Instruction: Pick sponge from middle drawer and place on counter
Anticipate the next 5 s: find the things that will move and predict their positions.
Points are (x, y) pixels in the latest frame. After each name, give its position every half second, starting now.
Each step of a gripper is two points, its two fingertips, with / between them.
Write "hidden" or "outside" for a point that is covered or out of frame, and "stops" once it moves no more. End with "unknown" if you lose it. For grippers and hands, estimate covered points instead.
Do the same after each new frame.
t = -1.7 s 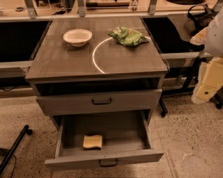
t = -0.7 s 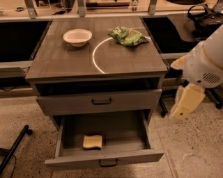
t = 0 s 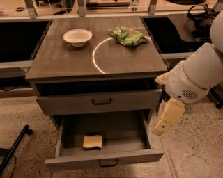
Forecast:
robot gripper: (155, 133)/(156, 81) (142, 144)/(146, 94) (130, 151)/(136, 105) (121, 156)/(129, 112) (120, 157)/(127, 117) (119, 159)/(126, 122) (117, 158)/(124, 123) (114, 156)/(120, 122) (110, 153)/(117, 120) (107, 151)/(114, 119) (106, 151)/(112, 119)

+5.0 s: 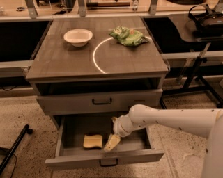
yellow sponge: (93, 142) (93, 142) (93, 142) (93, 142) (93, 142) (93, 142) (93, 142) (94, 139) (93, 139) (99, 137) (104, 135)
robot gripper: (106, 151)/(112, 119) (101, 149)/(107, 118) (95, 150)/(101, 119) (93, 150)/(99, 120) (91, 150)/(97, 121) (89, 150)/(95, 123) (87, 149)/(91, 128) (87, 144)/(89, 131) (86, 143)/(89, 132) (92, 141)/(94, 129) (98, 139)/(99, 127)

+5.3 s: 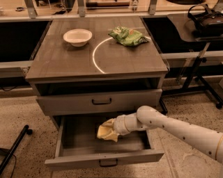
yellow sponge: (108, 133) (116, 128) (124, 123) (128, 117) (129, 112) (129, 94) (128, 74) (124, 69) (117, 59) (113, 56) (111, 54)
robot gripper: (102, 138)/(102, 125) (110, 133)/(109, 119) (117, 129)/(117, 113) (121, 123)/(120, 107) (121, 118)/(120, 102) (121, 100)/(120, 84) (118, 81)/(117, 64) (114, 75)/(113, 59) (108, 64)/(107, 50) (104, 59)/(104, 46) (102, 55)/(103, 43)

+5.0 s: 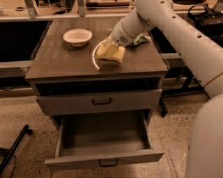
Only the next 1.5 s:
robot gripper: (102, 55)/(103, 43) (106, 57)/(109, 41) (110, 59)/(114, 39) (113, 60)/(118, 38)

